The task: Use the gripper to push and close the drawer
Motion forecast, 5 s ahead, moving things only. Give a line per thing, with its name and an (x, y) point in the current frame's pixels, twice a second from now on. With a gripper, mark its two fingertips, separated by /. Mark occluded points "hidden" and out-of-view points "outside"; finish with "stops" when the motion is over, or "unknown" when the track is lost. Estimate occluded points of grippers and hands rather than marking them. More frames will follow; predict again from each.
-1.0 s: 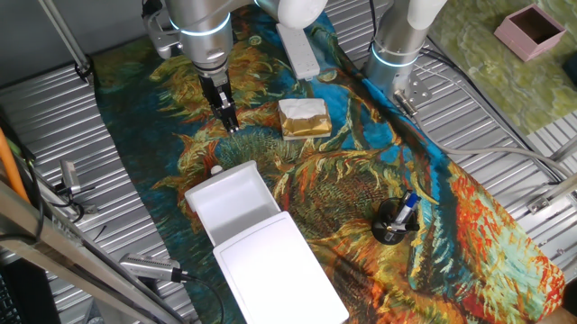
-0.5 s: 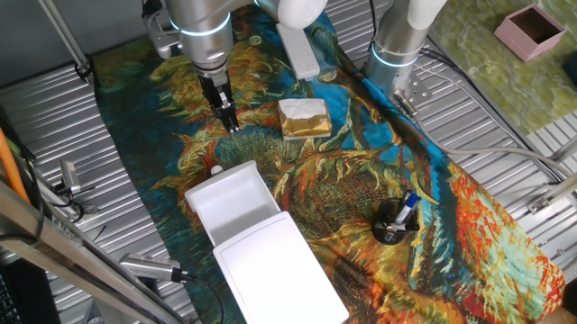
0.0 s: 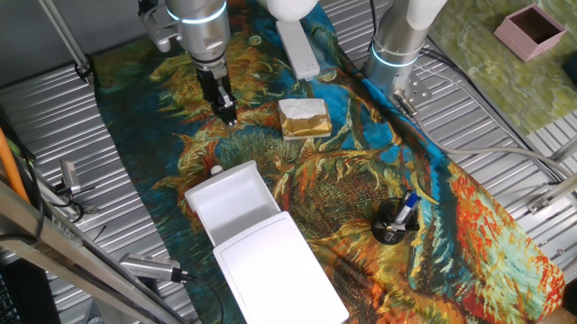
gripper: (229, 126)/(217, 110) (224, 121)/(222, 119) (224, 120)/(224, 120) (225, 119)/(225, 119) (208, 116)/(208, 116) (187, 105)/(187, 105) (173, 119)/(173, 119) (176, 146)/(176, 146) (183, 169)/(183, 169) (191, 176)/(191, 176) (195, 179)/(195, 179)

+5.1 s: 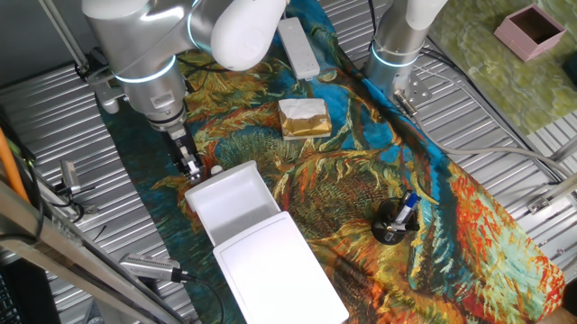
white plastic drawer: (249, 228) (249, 228) (249, 228) (249, 228) (249, 228) (250, 230) (255, 241) (265, 259) (273, 273) (278, 281) (279, 282)
gripper: (195, 180)/(195, 180) (195, 179)/(195, 179) (195, 178)/(195, 178) (195, 179)/(195, 179) (196, 178)/(196, 178) (195, 184)/(195, 184) (198, 199)/(193, 196) (209, 222)/(194, 208) (213, 237)/(197, 218) (216, 246)/(199, 225) (216, 241)/(196, 221)

